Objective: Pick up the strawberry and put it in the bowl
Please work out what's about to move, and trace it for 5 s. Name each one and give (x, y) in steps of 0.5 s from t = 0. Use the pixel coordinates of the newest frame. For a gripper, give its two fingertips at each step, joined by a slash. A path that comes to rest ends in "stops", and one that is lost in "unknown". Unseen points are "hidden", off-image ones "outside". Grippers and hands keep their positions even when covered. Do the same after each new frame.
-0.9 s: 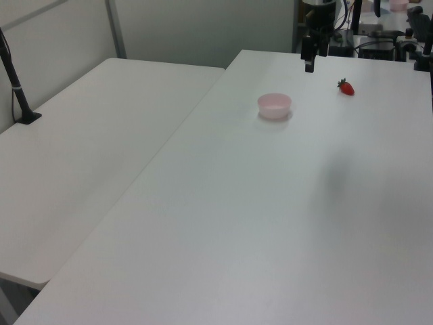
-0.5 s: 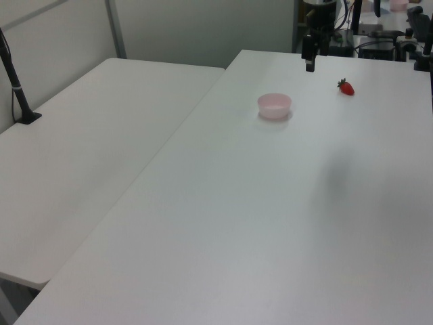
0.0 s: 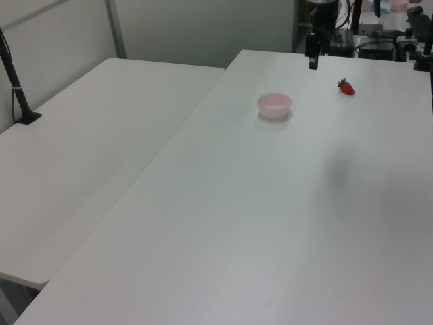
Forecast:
red strawberry: (346, 87) (346, 87) (346, 87) (346, 87) (346, 88) (338, 81) (313, 75) (288, 79) (278, 91) (275, 110) (275, 110)
gripper: (325, 54)/(314, 68) (341, 46)/(324, 56) (359, 61)/(340, 70) (358, 78)/(340, 86) (352, 86)/(337, 94) (344, 86)/(335, 90) (316, 77)/(307, 80) (290, 81)/(280, 83) (280, 93)/(270, 95) (280, 88)/(259, 93) (290, 74)/(270, 84)

